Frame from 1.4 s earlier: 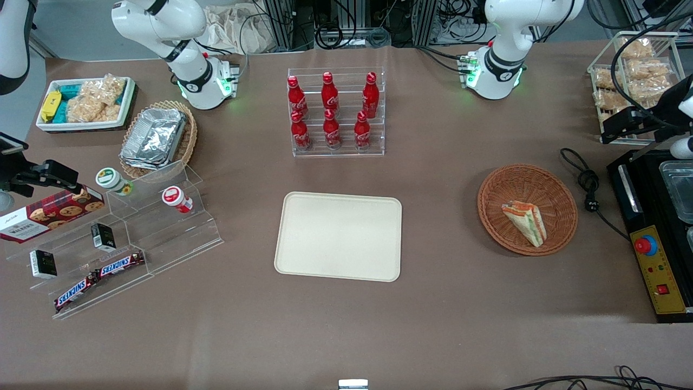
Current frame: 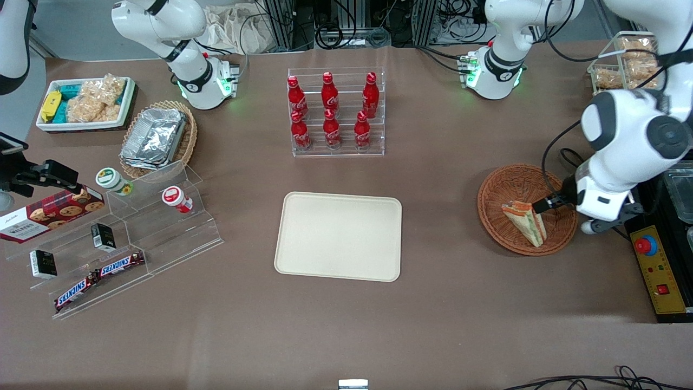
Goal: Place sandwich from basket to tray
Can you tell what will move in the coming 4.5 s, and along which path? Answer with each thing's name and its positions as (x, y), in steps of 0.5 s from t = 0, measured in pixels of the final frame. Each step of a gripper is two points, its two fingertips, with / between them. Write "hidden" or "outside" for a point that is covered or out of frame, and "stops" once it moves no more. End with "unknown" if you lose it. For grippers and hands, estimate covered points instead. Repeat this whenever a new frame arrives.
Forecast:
triangular sandwich: (526, 222) (526, 222) (527, 222) (534, 217) (468, 207) (409, 217) (387, 230) stops
gripper: (539, 215)/(566, 202) (521, 222)/(544, 207) (519, 229)/(532, 220) (533, 222)/(542, 215) (473, 188)/(481, 187) (390, 209)/(397, 210) (381, 226)/(387, 228) (376, 234)/(400, 238) (422, 215)/(460, 217) (535, 157)/(578, 152)

